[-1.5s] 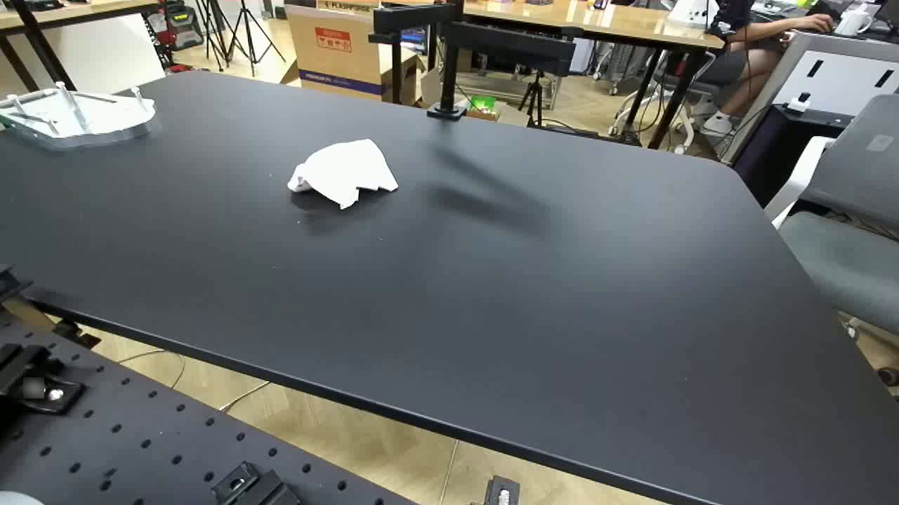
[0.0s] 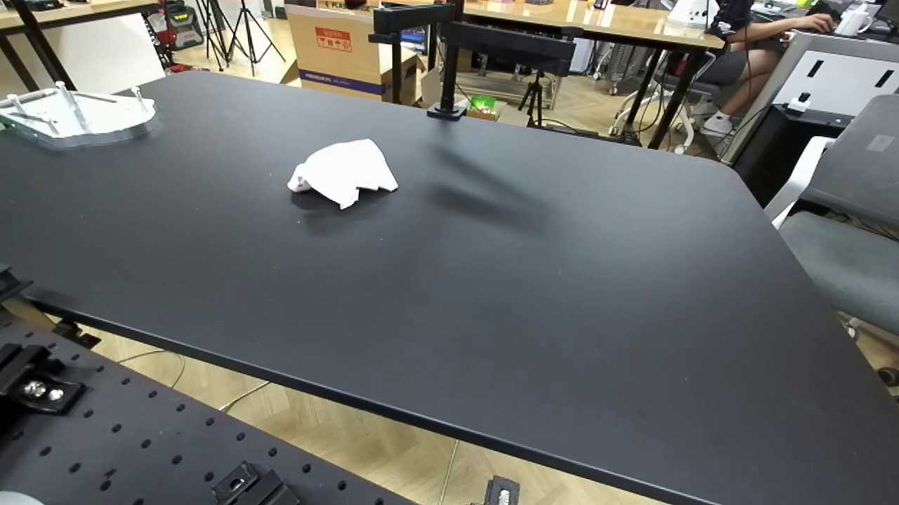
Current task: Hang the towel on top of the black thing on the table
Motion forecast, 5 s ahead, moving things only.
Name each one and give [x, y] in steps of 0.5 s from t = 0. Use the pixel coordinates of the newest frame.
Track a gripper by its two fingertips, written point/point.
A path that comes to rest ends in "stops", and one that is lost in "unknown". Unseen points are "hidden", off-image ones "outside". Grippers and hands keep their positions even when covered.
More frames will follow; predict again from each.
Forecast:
white towel: [343, 170] [343, 170] [343, 170] [343, 170] [341, 170] [332, 164] [317, 155] hidden hidden hidden hidden
black two-finger gripper: outside [329, 55]/[367, 73] [329, 65]/[367, 84] [322, 111]/[360, 130] [317, 145]/[346, 159] [322, 150]/[331, 154] [310, 133]/[316, 136] outside outside outside outside

